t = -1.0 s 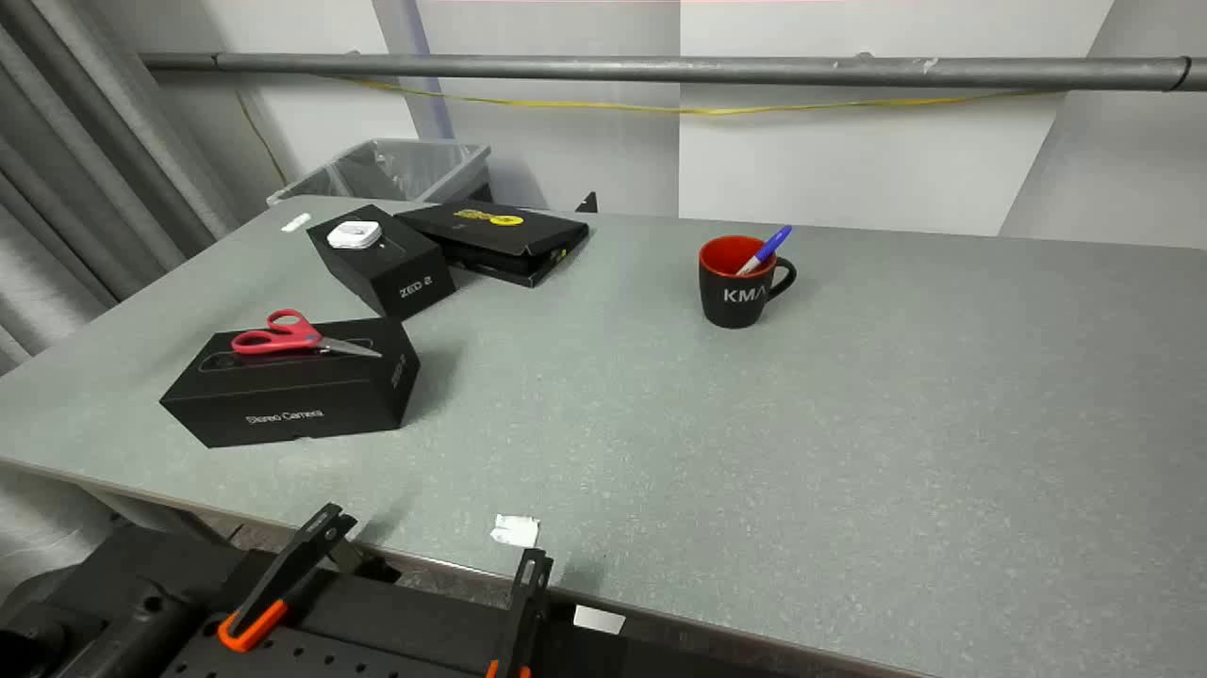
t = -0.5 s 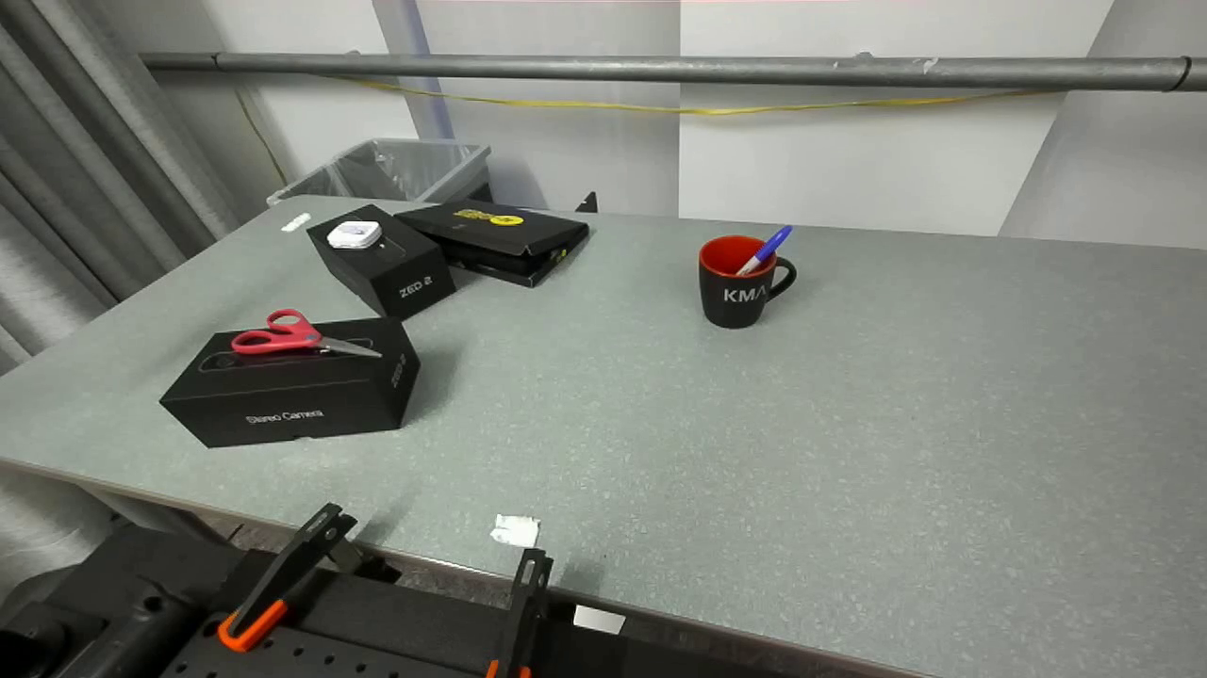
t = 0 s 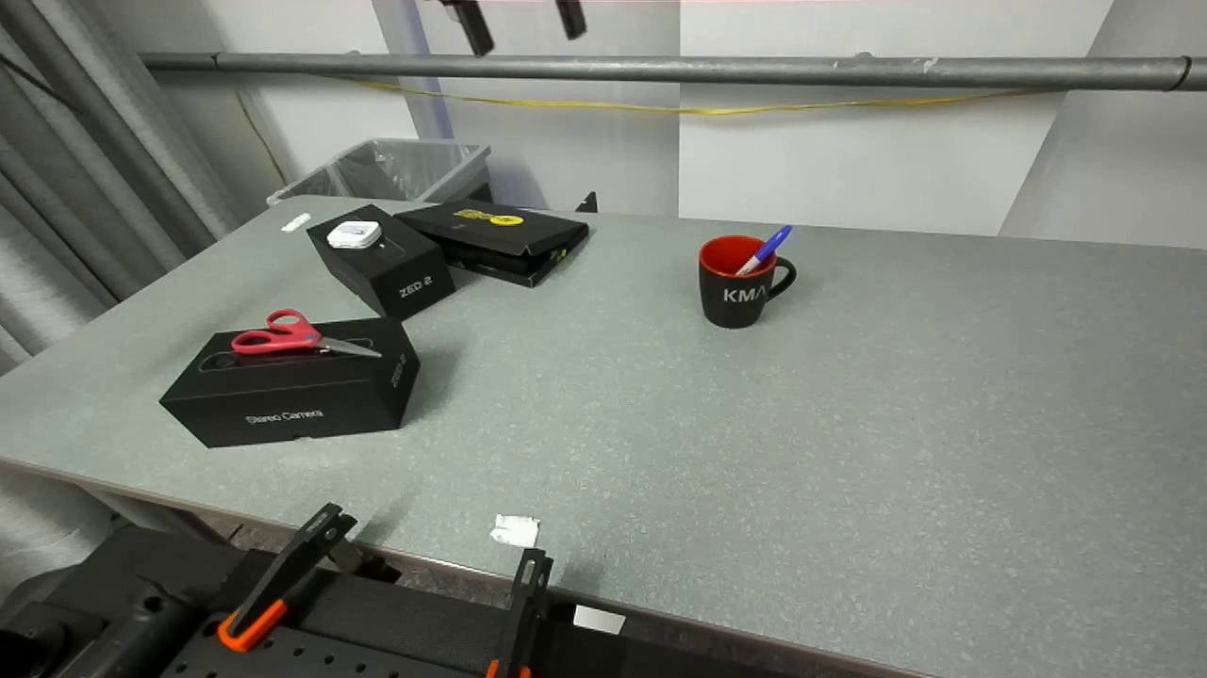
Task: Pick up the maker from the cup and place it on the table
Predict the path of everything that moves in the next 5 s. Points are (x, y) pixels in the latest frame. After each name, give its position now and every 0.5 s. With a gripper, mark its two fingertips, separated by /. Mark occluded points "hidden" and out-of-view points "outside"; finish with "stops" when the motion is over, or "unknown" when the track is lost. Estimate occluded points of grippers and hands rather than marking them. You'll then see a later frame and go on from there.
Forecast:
blue-capped marker: (752, 264) (752, 264) (752, 264) (752, 264) (752, 264) (752, 264) (752, 264) (750, 256) (749, 208) (706, 223) (634, 282)
gripper: (581, 33)/(495, 51) (681, 87)/(598, 93) (692, 92)/(617, 97) (769, 188)/(712, 176) (808, 218)/(761, 202) (807, 238)/(766, 221) (813, 241)/(783, 228) (793, 238)/(787, 236) (796, 199)/(790, 196) (731, 120)/(723, 117) (646, 243)/(639, 242)

